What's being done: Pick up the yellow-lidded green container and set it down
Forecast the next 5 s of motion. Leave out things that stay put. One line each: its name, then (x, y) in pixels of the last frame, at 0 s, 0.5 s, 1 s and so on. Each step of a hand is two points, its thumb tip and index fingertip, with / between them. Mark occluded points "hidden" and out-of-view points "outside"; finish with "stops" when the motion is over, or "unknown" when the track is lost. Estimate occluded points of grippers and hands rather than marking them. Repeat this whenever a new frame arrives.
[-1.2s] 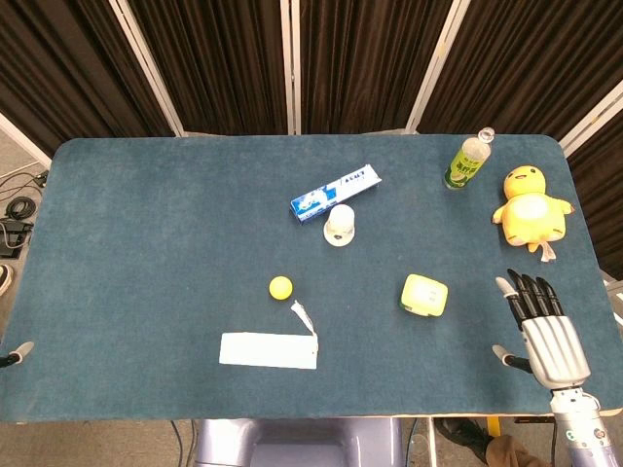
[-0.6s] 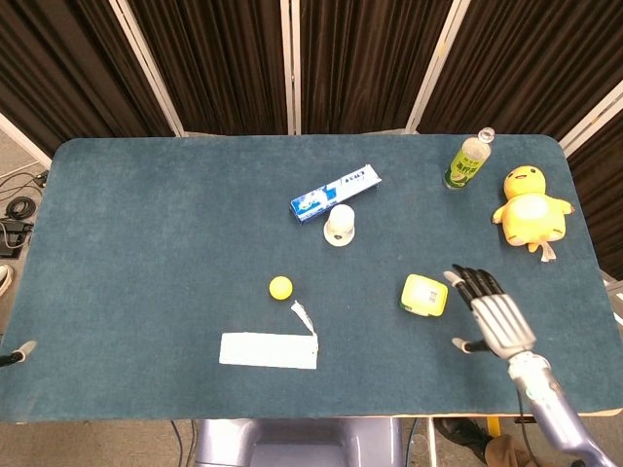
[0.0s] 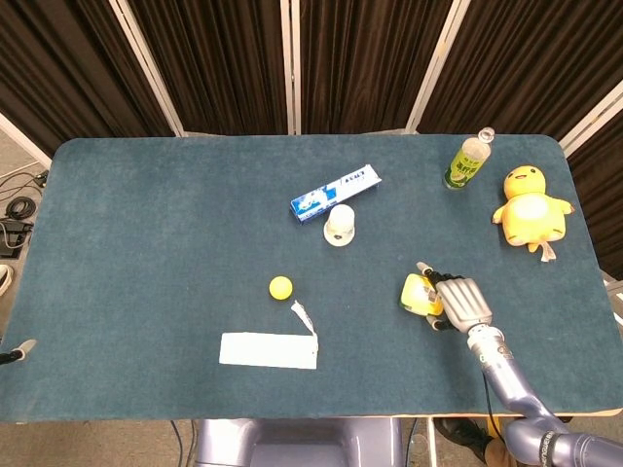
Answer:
green container with yellow lid: (423, 296) (415, 303) (414, 322) (420, 318) (420, 314) (421, 314) (414, 318) (414, 327) (419, 340) (420, 321) (418, 328)
right robot hand: (429, 317)/(420, 265) (423, 324)/(412, 278) (427, 338)/(408, 292) (435, 319)/(415, 263) (438, 330)/(414, 271) (432, 342)/(404, 289) (417, 340)/(394, 301) (414, 343)/(394, 308) (419, 350)/(401, 313) (431, 329)/(403, 270) (431, 314)/(412, 245)

